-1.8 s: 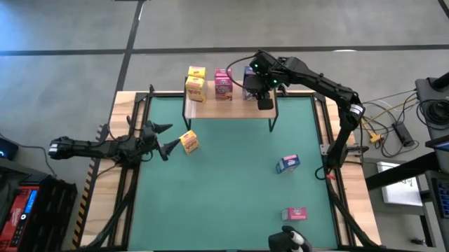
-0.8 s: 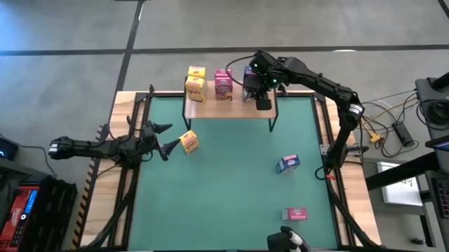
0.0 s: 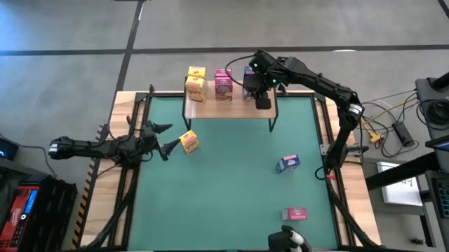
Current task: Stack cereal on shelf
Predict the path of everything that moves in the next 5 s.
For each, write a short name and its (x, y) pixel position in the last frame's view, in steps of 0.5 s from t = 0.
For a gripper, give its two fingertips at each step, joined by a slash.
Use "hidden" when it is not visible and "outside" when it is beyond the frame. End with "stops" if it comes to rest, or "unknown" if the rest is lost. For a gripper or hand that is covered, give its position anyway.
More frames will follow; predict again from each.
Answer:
robot's right gripper: (250, 94)/(249, 86) (250, 95)/(250, 87) (249, 95)/(249, 87) (250, 97)/(248, 84) (249, 91)/(249, 74) (253, 89)/(255, 71) (259, 120)/(261, 103) (264, 158)/(268, 140) (278, 169)/(280, 151) (290, 171)/(287, 153) (287, 173)/(281, 156)

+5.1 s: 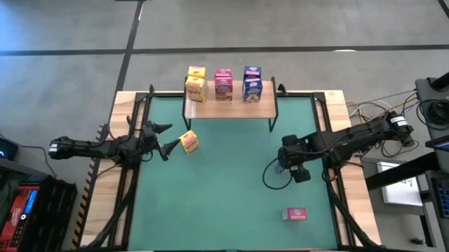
blue cereal box: (288, 164) (287, 164) (278, 148) (268, 133) (259, 118) (258, 113) (257, 109) (256, 105) (255, 103) stops
robot's right gripper: (286, 172)/(280, 156) (281, 168)/(279, 160) (272, 163)/(270, 156) (262, 134)/(261, 127) (255, 119)/(254, 112) (254, 113)/(252, 106) (252, 108)/(251, 102) (249, 104)/(249, 98) (248, 103)/(248, 97) (249, 103)/(247, 96) (249, 106)/(248, 93)

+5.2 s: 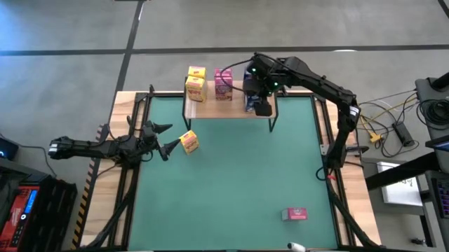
pink cereal box: (295, 214) (295, 214) (295, 214) (295, 214) (295, 214) (295, 214) (295, 214) (294, 214) (285, 210) (269, 193) (251, 169)
robot's right gripper: (250, 105)/(249, 91) (255, 101)/(255, 86) (261, 141)/(260, 126) (262, 181)/(261, 164) (278, 218)/(276, 200) (292, 228)/(291, 210) (294, 229)/(293, 212) (292, 226)/(291, 216) (284, 222)/(283, 215) (262, 200)/(261, 193) (247, 174)/(245, 168)

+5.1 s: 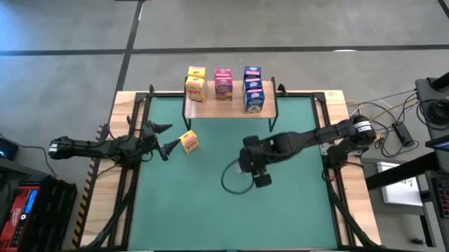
pink cereal box: (248, 165) (244, 157) (239, 147) (233, 130) (228, 115) (227, 109) (228, 106) stops
robot's right gripper: (244, 169)/(243, 163) (240, 158)/(238, 152) (240, 145)/(238, 138) (237, 129)/(234, 123) (230, 113)/(229, 106) (231, 108)/(229, 101) (230, 105)/(228, 99) (228, 104)/(227, 98) (227, 104)/(225, 95) (226, 105)/(224, 91) (227, 104)/(226, 87)

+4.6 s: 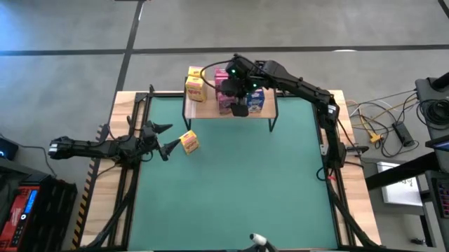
robot's right gripper: (226, 106)/(225, 90) (229, 104)/(228, 86) (247, 105)/(245, 86) (263, 114)/(259, 95) (273, 131)/(271, 112) (278, 140)/(277, 121) (278, 145)/(279, 126) stops

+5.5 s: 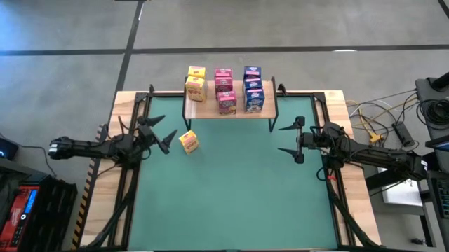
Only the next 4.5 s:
robot's left gripper: (165, 116)/(177, 129) (165, 115)/(176, 127) (166, 108)/(179, 121) (172, 115)/(186, 122) (176, 129)/(191, 138) (184, 136)/(196, 147) (185, 137)/(197, 147) (188, 138)/(195, 144) (189, 138)/(194, 141) (192, 139)/(197, 143)

